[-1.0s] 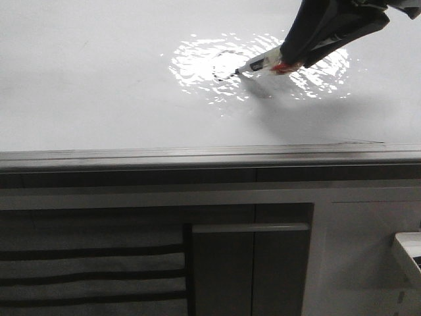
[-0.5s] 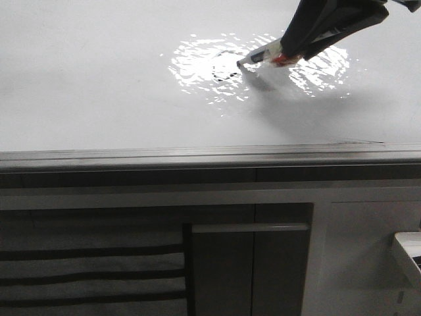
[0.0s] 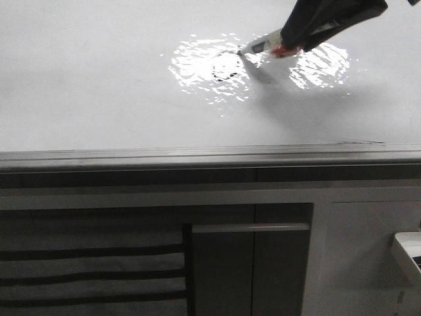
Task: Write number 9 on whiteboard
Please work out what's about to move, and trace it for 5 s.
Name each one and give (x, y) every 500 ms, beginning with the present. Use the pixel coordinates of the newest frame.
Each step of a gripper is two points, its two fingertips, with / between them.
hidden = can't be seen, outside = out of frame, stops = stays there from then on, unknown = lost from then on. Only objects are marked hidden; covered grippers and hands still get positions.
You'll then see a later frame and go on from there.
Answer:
white marker with taped red magnet: (284, 39) (289, 76) hidden hidden hidden (299, 2) (187, 19) (31, 35) (3, 38) stops
left gripper: outside outside outside (224, 30)/(238, 9) (235, 37)/(241, 15) (247, 43)/(244, 21) (150, 53)/(146, 30) (23, 68)/(23, 55) (1, 54)/(0, 76) (6, 53)/(6, 81) outside
right gripper: (285, 41)/(305, 48) (292, 80)/(312, 86) outside outside outside (358, 3)/(352, 0) outside outside outside outside outside

